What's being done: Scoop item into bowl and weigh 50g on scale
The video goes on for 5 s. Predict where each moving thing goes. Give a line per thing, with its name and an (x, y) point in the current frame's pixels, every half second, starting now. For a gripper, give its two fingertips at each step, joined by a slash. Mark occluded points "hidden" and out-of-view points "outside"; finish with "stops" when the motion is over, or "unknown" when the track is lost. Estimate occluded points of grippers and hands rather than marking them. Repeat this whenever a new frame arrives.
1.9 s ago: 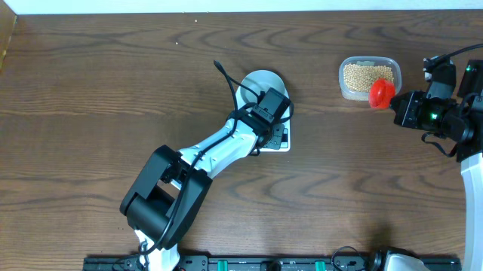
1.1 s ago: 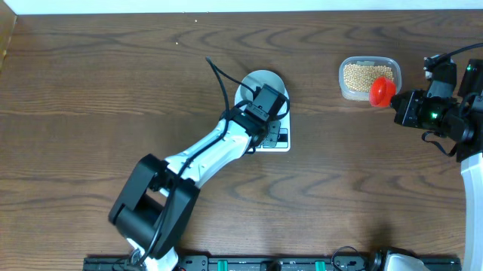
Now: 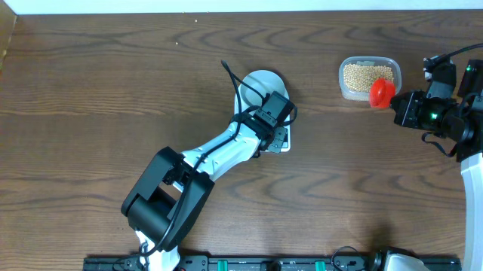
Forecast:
red measuring scoop: (384, 94) (384, 94) (384, 94) (387, 91) (390, 87) stops
robot's left gripper: (267, 136)/(268, 136) (266, 135)/(267, 135) (266, 135)/(267, 135) (267, 101)/(269, 101) (266, 106)/(267, 107) (273, 133)/(274, 133) (270, 135)/(271, 135) (264, 130)/(265, 131) stops
robot's right gripper: (392, 101)/(392, 101) (392, 101)/(392, 101) (392, 101)/(392, 101) (395, 97)/(395, 97) (399, 92)/(399, 92) stops

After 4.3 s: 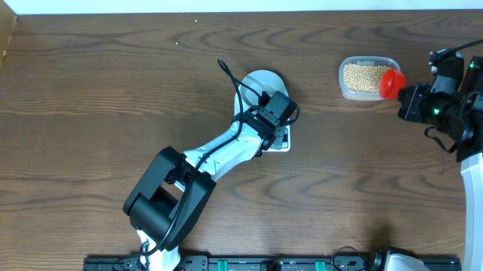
robot's left gripper: (265, 132)/(266, 132) (266, 133)/(267, 133) (266, 134)/(267, 134) (266, 136)/(267, 136) (269, 134)/(270, 134) (271, 116)/(274, 117) (253, 131)/(258, 133) (237, 128)/(245, 130) (226, 126)/(257, 135) (226, 126)/(257, 137) (224, 118)/(255, 135)

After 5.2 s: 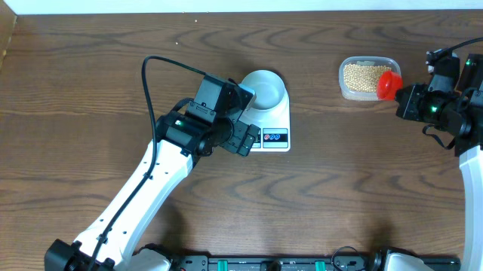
red measuring scoop: (390, 87) (390, 87) (389, 87) (389, 88) (389, 88) (393, 87) (401, 66) (394, 71) (390, 76) (382, 76) (375, 77)
robot's right gripper: (398, 93)/(398, 93) (397, 93)/(397, 93) (397, 94)/(397, 94) (396, 95)/(396, 95) (396, 95)/(396, 95) (398, 96)/(398, 96) (410, 63)/(410, 63) (401, 72)/(401, 72) (398, 75)/(398, 75) (384, 78)/(384, 78) (374, 81)/(374, 81)

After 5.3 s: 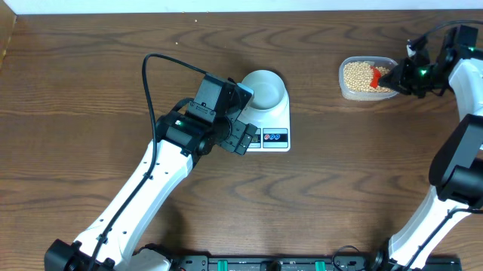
red measuring scoop: (374, 78) (370, 78) (369, 78) (369, 78) (374, 77) (379, 74) (381, 71) (384, 60) (364, 53) (324, 59) (288, 71)
robot's right gripper: (380, 81)/(380, 81) (378, 86)/(378, 86) (375, 85)/(375, 85) (380, 86)/(380, 86) (387, 82)/(387, 82) (392, 81)/(392, 81) (392, 80)/(392, 80) (403, 72)/(403, 72) (381, 64)/(381, 64) (341, 69)/(341, 69) (301, 76)/(301, 76)

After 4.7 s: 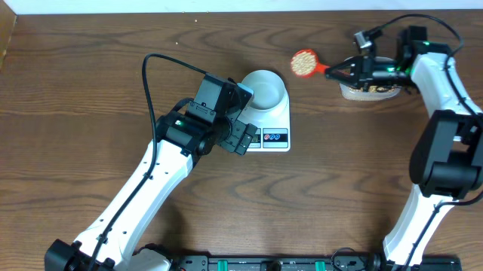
red measuring scoop: (307, 64) (275, 75) (270, 76) (267, 75) (266, 74) hidden (314, 45) (347, 50) (377, 62) (371, 76) (363, 77)
robot's right gripper: (325, 72)/(325, 72) (292, 81)/(292, 81) (282, 83)/(282, 83) (279, 84)/(279, 84) (275, 88)/(275, 88) (275, 87)/(275, 87) (290, 73)/(290, 73) (355, 62)/(355, 62) (389, 72)/(389, 72) (377, 82)/(377, 82) (362, 84)/(362, 84)

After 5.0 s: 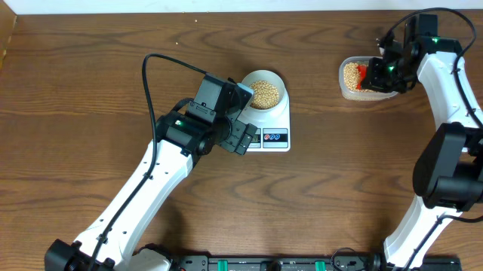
red measuring scoop: (363, 77) (373, 74) (376, 73) (379, 71) (365, 68) (340, 65) (314, 61) (289, 66) (280, 71) (276, 76) (272, 80)
robot's right gripper: (362, 84)/(362, 84) (382, 80)/(382, 80) (387, 83)/(387, 83) (392, 79)/(392, 79) (390, 78)/(390, 78) (375, 71)/(375, 71) (333, 70)/(333, 70) (300, 75)/(300, 75) (292, 80)/(292, 80) (285, 85)/(285, 85) (282, 88)/(282, 88)

